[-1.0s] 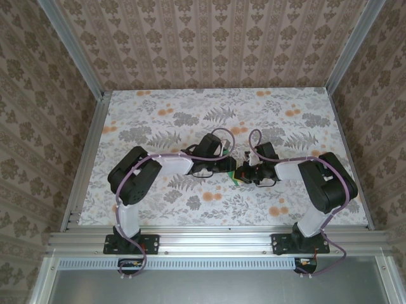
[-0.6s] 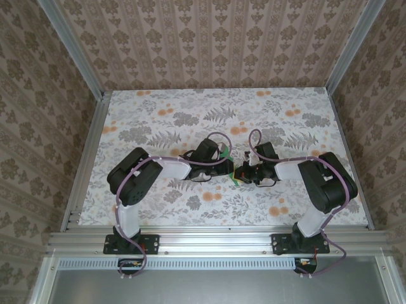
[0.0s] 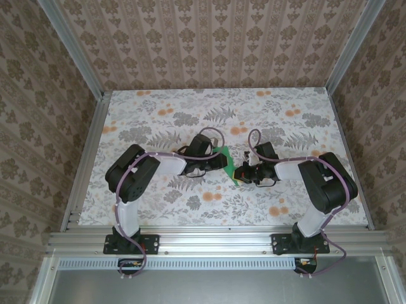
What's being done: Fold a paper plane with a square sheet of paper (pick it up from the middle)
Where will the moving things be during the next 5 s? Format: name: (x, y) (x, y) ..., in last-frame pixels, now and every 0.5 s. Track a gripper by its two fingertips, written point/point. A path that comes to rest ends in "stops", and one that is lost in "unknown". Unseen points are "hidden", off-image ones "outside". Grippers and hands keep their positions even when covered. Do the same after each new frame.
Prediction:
green folded paper: (228, 165) (228, 165) (228, 165) (228, 165) (227, 165) (222, 166) (213, 168) (213, 166) (215, 166) (216, 167) (220, 166)
robot's left gripper: (221, 164)/(226, 162) (210, 154)/(216, 152) (204, 152)/(212, 150) (203, 159)/(212, 156) (204, 160)/(213, 158) (201, 161)/(211, 158) (190, 162)/(199, 158) (180, 165)/(189, 161) stops
robot's right gripper: (233, 178)/(233, 178) (234, 179)/(234, 179) (234, 162)/(242, 164) (231, 168)/(240, 169) (229, 169)/(239, 170) (225, 174)/(229, 173) (215, 177)/(220, 175) (215, 173)/(216, 172) (221, 174)/(223, 173) stops

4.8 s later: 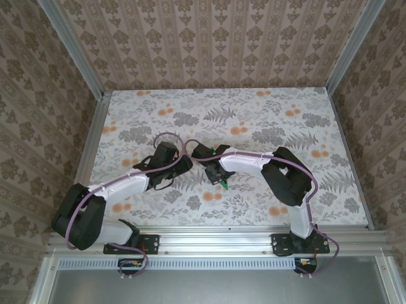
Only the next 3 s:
robot's left gripper: (179, 168)/(188, 163) (179, 168)/(189, 163) (181, 166)/(191, 162) (173, 159)/(185, 155) (108, 160)/(130, 150) (115, 158)/(137, 154) (122, 144)/(144, 143)
robot's right gripper: (221, 176)/(222, 176) (226, 173)/(227, 172) (224, 173)/(231, 172) (233, 138)/(254, 135) (281, 144)/(305, 147) (271, 143)/(293, 143) (274, 141)/(297, 142)

